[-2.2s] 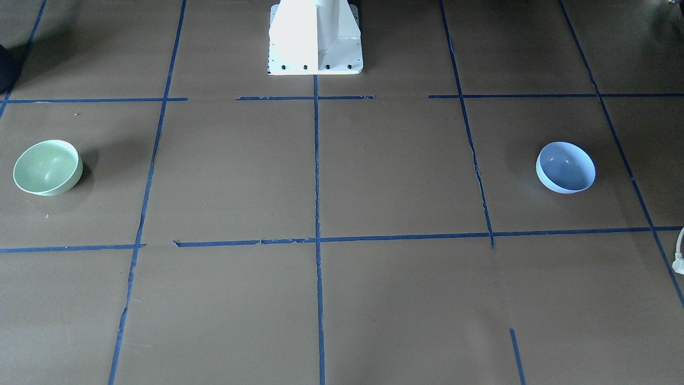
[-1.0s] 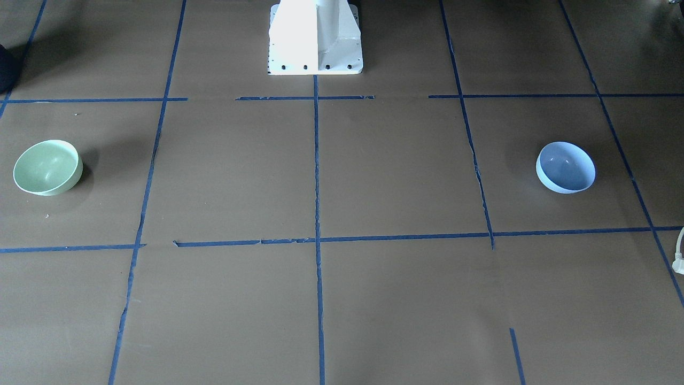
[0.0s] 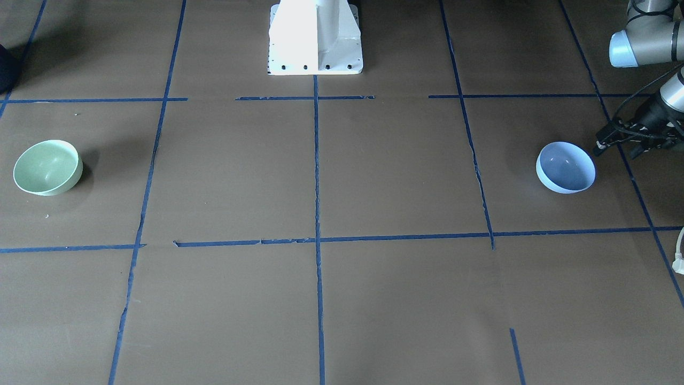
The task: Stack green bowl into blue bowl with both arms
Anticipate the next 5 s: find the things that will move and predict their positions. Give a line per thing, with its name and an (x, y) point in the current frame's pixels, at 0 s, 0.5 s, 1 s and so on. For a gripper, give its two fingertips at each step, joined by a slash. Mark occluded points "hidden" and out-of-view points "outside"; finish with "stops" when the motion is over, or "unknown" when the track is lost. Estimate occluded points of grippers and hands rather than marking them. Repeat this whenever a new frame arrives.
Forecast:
blue bowl: (565, 168) (565, 168) (557, 168) (543, 169) (438, 171) (369, 175) (317, 179) stops
robot's left gripper: (626, 158)/(594, 155) (607, 167)/(575, 164) (586, 173)/(568, 172) (564, 172)/(563, 172) (470, 172)/(468, 172) (368, 165)/(367, 165) (341, 176)/(340, 177) (346, 173)/(332, 175) (404, 164)/(368, 166) (561, 175)/(521, 169) outside/(678, 128)

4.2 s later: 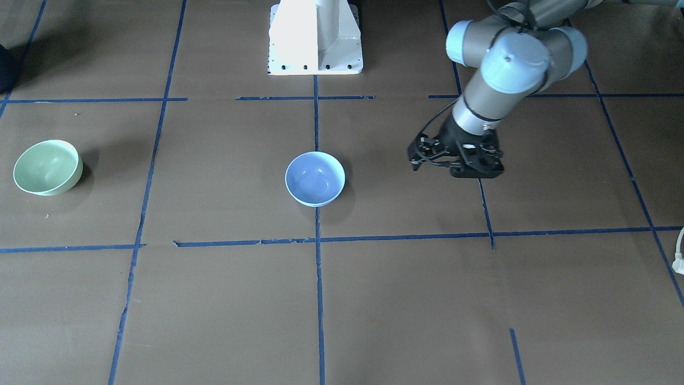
green bowl: (48, 168) (48, 168) (48, 168) (48, 168) (48, 168) (86, 167) (132, 166) (206, 165) (255, 168) (303, 170) (314, 171)
robot's left gripper: (453, 169)/(415, 168) (634, 167)/(592, 160) outside outside stops
robot's right gripper: outside outside outside (18, 165)/outside (43, 168)/(12, 171) (41, 169)/(31, 170) (69, 167)/(68, 167) (186, 167)/(184, 167) (279, 165)/(277, 165) (290, 167)/(289, 166) (291, 168)/(289, 167)

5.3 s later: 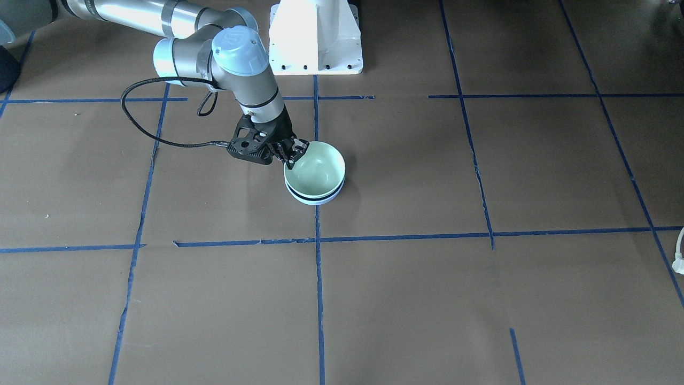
robot's right gripper: (292, 166)/(291, 165) (292, 165)/(291, 165) (290, 168)/(289, 167) (298, 170)/(280, 166) (265, 185)/(227, 179) (111, 197)/(61, 202) outside outside stops

